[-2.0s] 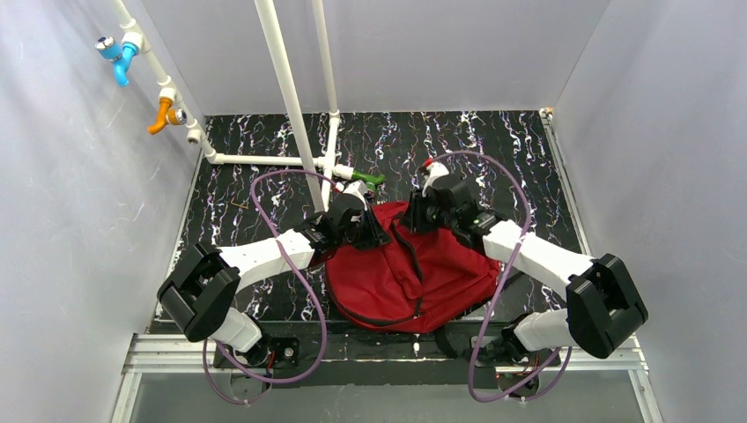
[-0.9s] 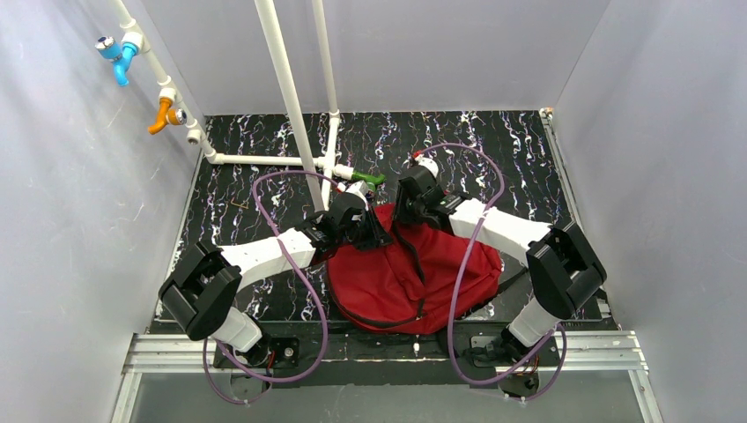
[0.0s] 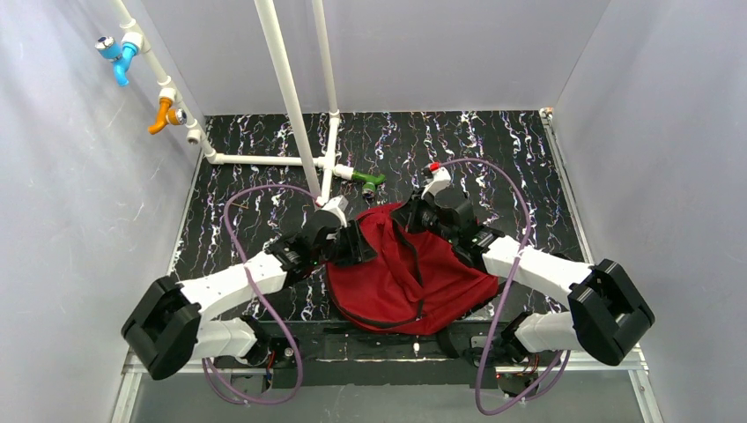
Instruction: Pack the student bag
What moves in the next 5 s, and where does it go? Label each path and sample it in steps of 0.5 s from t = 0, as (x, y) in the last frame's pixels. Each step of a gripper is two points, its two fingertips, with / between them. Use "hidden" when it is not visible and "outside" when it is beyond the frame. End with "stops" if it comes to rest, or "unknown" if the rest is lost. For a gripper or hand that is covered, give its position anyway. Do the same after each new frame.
red backpack: (409, 269) (409, 269) (416, 277) (418, 279) (418, 279) (418, 279) (420, 278) (414, 269) (406, 254) (396, 242) (394, 238)
left gripper: (377, 254)/(372, 259) (371, 257)/(367, 263) (380, 254)/(375, 260) (400, 227)/(393, 232) (403, 237)/(397, 240) (402, 238)/(396, 242) (404, 237)/(397, 240) (392, 220)/(385, 223) (380, 209)/(374, 213) (370, 200)/(364, 203) (378, 198)/(373, 204)
right gripper: (391, 214)/(397, 222) (394, 225)/(400, 231) (404, 240)/(409, 245) (408, 239)/(413, 243) (410, 236)/(414, 241) (410, 236)/(414, 241) (410, 237)/(415, 243) (412, 244)/(416, 249) (421, 258)/(426, 263) (431, 272)/(436, 277) (408, 243)/(414, 249)

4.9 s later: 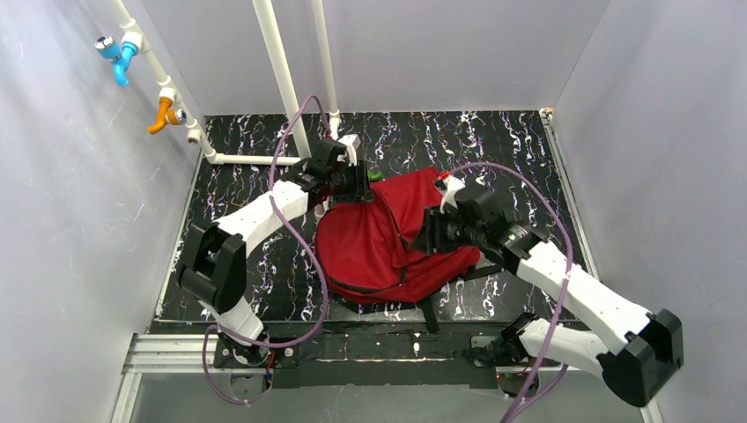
left gripper: (373, 195)/(368, 201) (395, 209)/(390, 214) (390, 216)/(385, 220) (388, 219)/(383, 225) (386, 223)/(381, 231) (382, 242)/(375, 248) (385, 222)/(376, 230) (383, 218)/(375, 225) (380, 216)/(373, 223) (367, 214)/(359, 224) (333, 216)/(323, 239)
right gripper: (411, 244)/(418, 250) (396, 239)/(402, 244) (402, 243)/(408, 247) (392, 229)/(398, 234) (382, 215)/(388, 221) (382, 213)/(388, 219) (389, 223)/(394, 229) (406, 251)/(410, 257) (413, 265)/(419, 271) (409, 251)/(418, 259) (415, 234)/(427, 245)

